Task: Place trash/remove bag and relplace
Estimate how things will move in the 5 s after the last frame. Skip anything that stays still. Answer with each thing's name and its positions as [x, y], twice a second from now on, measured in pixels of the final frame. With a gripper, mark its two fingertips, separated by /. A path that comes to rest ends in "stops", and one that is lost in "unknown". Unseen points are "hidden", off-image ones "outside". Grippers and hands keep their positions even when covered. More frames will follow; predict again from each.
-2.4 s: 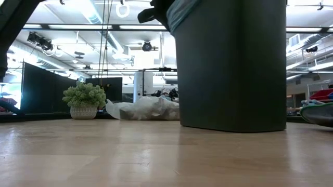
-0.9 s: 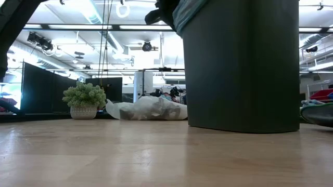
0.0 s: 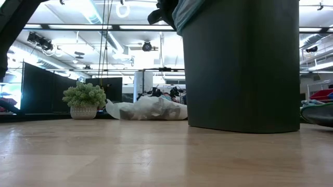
dark trash bin: [241, 58] [241, 58] [241, 58] [241, 58] [241, 58] [240, 58] [230, 58] [210, 58] [202, 58] stops
robot's left gripper: [183, 35]/[184, 35] [183, 35]/[183, 35] [183, 35]/[183, 35] [187, 24]/[187, 24] [186, 28]/[186, 28] [186, 35]/[186, 35] [181, 40]/[181, 40] [173, 41]/[174, 41] [180, 25]/[181, 24] [186, 21]/[191, 17] [186, 21]/[191, 17]
robot's right gripper: outside outside outside outside [300, 1]/[300, 1] [298, 2]/[298, 2] [265, 18]/[265, 18] [257, 14]/[257, 14] outside outside/[237, 5] [232, 5]/[232, 7]

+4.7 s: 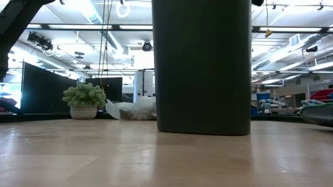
robot's left gripper: [185, 21]/[191, 18] [188, 19]/[192, 16] [184, 30]/[188, 28] [192, 25]/[196, 22] [197, 16]/[207, 4] [163, 7]/outside outside outside outside outside outside
robot's right gripper: [233, 1]/[233, 10] [235, 9]/[235, 9] [250, 18]/[250, 18] outside outside outside/[268, 2] outside outside outside outside outside

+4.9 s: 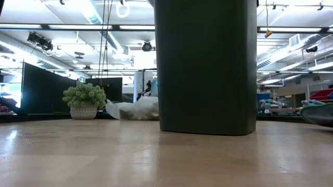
robot's left gripper: outside outside outside outside outside outside outside outside [175, 4]/outside [175, 16]/[179, 10] [180, 15]/[183, 9]
robot's right gripper: outside outside outside outside [276, 6]/[276, 6] outside outside outside outside outside/[245, 4] [240, 1]/[241, 6]

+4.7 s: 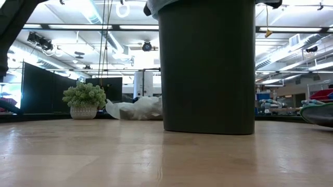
dark trash bin: [208, 60] [208, 60] [216, 59] [217, 59] [216, 59] [216, 59] [215, 59] [212, 59] [211, 59] [211, 59] [218, 59]
translucent pale blue bin liner: [207, 1] [208, 2] [214, 2] [215, 3] [216, 4] [217, 5] [217, 5] [216, 7] [215, 7] [215, 7] [219, 7]
robot's left gripper: [176, 15]/[181, 9] [180, 24]/[184, 18] [187, 30]/[188, 28] [189, 30]/[189, 30] [192, 35]/[193, 34] [192, 35]/[192, 35] [187, 38]/[188, 37] [180, 35]/[181, 34] [160, 20]/[161, 19] [162, 19]/[162, 18] [164, 42]/[164, 41]
robot's right gripper: outside/[242, 5] [241, 3]/[241, 5] [244, 8]/[244, 8] [252, 18]/[252, 18] [248, 30]/[248, 30] [251, 47]/[251, 47] [250, 56]/[250, 56] [261, 46]/[260, 50] [260, 13]/[259, 26] outside/[276, 12] [272, 3]/[274, 13]

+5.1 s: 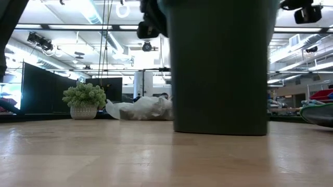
dark trash bin: [220, 59] [230, 59] [220, 59] [196, 59] [184, 62] [188, 67] stops
translucent pale blue bin liner: [220, 7] [229, 5] [213, 6] [196, 14] [187, 22] [189, 30] [189, 32] [189, 33] stops
robot's left gripper: [167, 44]/[167, 43] [174, 42]/[174, 41] [156, 47]/[156, 46] [148, 44]/[149, 44] [145, 32]/[145, 32] [139, 25]/[139, 24] [153, 3]/[153, 3] outside outside [159, 4]/[159, 4] [138, 25]/[140, 24]
robot's right gripper: [268, 1]/[270, 9] [267, 19]/[267, 19] [245, 47]/[246, 47] [229, 59]/[229, 59] [225, 39]/[225, 39] [219, 20]/[219, 22] [221, 15]/[219, 16] [203, 34]/[202, 34] [216, 68]/[216, 68] [226, 28]/[222, 29] outside

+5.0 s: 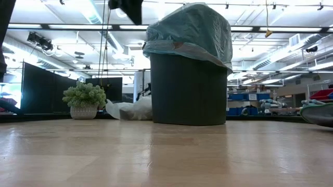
robot's left gripper: [138, 25]/[140, 24] [138, 36]/[141, 35] [135, 32]/[138, 29] [139, 49]/[143, 47] [142, 54]/[146, 52] [151, 68]/[151, 68] [150, 80]/[150, 80] [138, 80]/[140, 79] [136, 70]/[142, 65] [134, 57]/[143, 48] [146, 45]/[155, 35]
robot's right gripper: outside outside outside outside outside outside outside [238, 10]/[241, 13] [229, 22]/[231, 24] [228, 37]/[229, 38] [216, 49]/[216, 49]

